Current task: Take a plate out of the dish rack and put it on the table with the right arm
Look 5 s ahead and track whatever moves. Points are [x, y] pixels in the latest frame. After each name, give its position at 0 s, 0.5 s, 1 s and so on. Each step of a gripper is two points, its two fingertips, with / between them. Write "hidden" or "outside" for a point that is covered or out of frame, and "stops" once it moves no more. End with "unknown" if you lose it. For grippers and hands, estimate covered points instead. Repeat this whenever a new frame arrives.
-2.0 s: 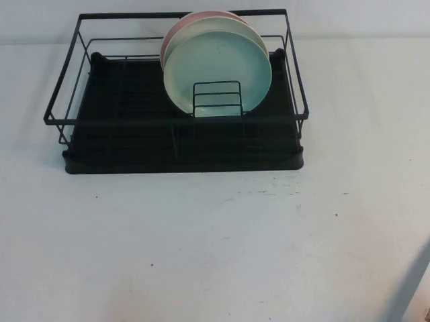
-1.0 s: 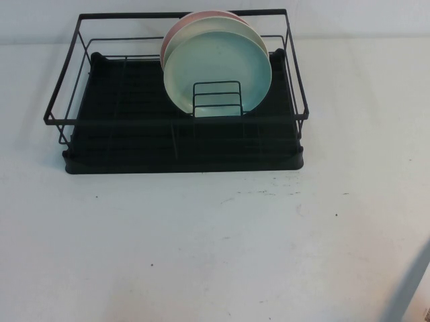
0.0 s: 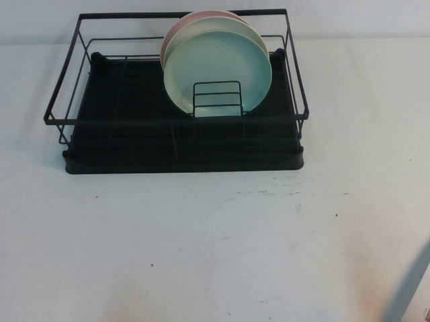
teal plate: [218, 74] [218, 74] [218, 74] [218, 74] [218, 74] [218, 74] [218, 75] [219, 82] [220, 84] [217, 75] [215, 65]
black robot gripper: outside outside [385, 107]/[383, 121] [321, 46]/[327, 61] [256, 41]/[273, 59] [236, 41]/[257, 63] [229, 41]/[251, 67] [229, 49]/[249, 76] [231, 56]/[249, 83] [231, 48]/[249, 77] [230, 37]/[248, 67]

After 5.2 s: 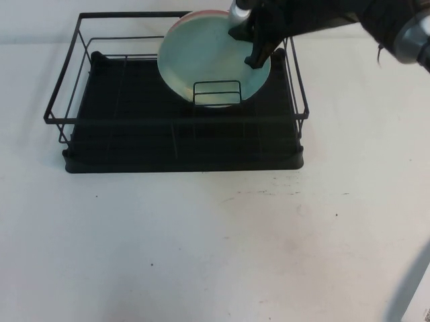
teal plate: [214, 60] [224, 22] [254, 16] [310, 60] [284, 122] [258, 184] [243, 211] [235, 215] [228, 222] [229, 226] [230, 230]
black robot gripper: [230, 32]/[248, 64] [238, 1]/[254, 28] outside [357, 4]/[363, 25] [335, 75]/[334, 98] [313, 147]/[304, 172] [293, 179]/[284, 206] [273, 185]/[272, 214] [263, 194]/[265, 223] [266, 195]/[265, 220] [269, 197]/[265, 217]

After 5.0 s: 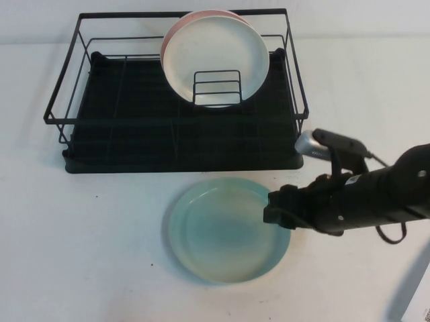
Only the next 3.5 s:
black robot gripper: [269, 197]/[265, 217] [312, 227]/[308, 241] [365, 274]/[361, 284] outside outside outside outside outside

